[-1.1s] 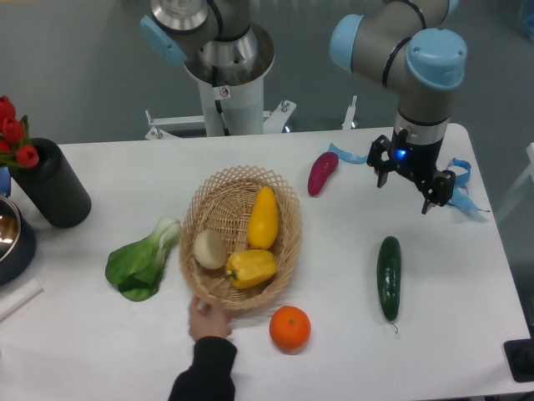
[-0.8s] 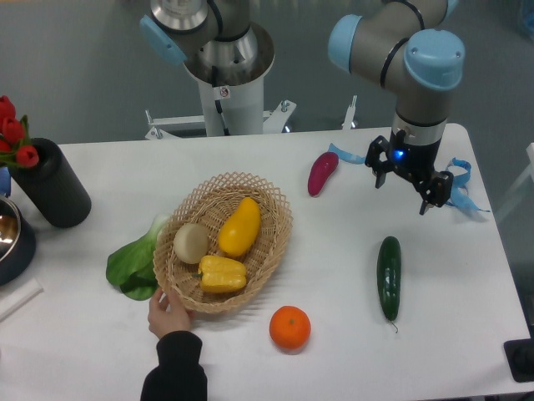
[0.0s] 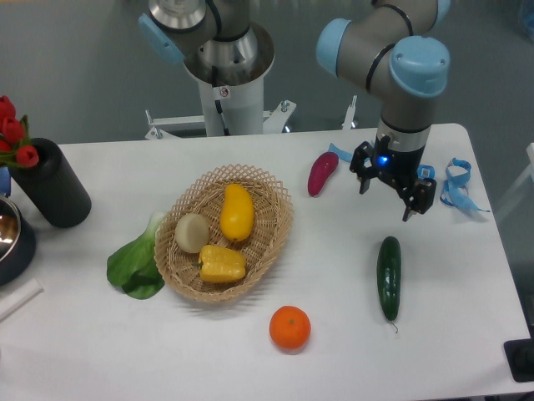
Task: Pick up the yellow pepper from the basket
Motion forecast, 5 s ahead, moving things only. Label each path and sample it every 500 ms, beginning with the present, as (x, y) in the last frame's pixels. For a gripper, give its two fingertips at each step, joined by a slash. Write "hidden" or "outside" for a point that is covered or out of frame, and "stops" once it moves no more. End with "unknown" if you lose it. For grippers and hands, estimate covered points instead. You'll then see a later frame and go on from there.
yellow bell pepper: (222, 264) (222, 264) (222, 264) (222, 264) (222, 264) (222, 264) (222, 264) (222, 264) (222, 265) (223, 263) (261, 247)
gripper: (409, 215)/(369, 190) (373, 224)/(332, 200) (300, 258)/(268, 226) (255, 268)/(235, 231) (240, 290)/(224, 250) (228, 286)/(215, 245) (222, 280)/(210, 240) (222, 282)/(209, 242) (221, 284)/(209, 245) (217, 275)/(212, 264) (239, 255)/(231, 244)

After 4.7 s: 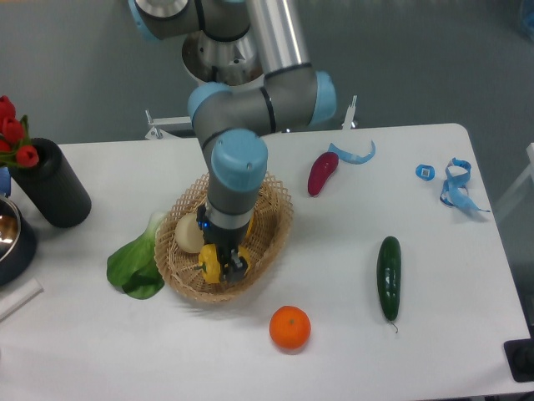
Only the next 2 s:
yellow bell pepper: (223, 262) (281, 240) (328, 224) (362, 217) (376, 216)
gripper: (217, 272)/(211, 261) (268, 246)/(258, 237) (353, 224)/(340, 217) (369, 220)/(356, 214) (394, 216)/(381, 210)

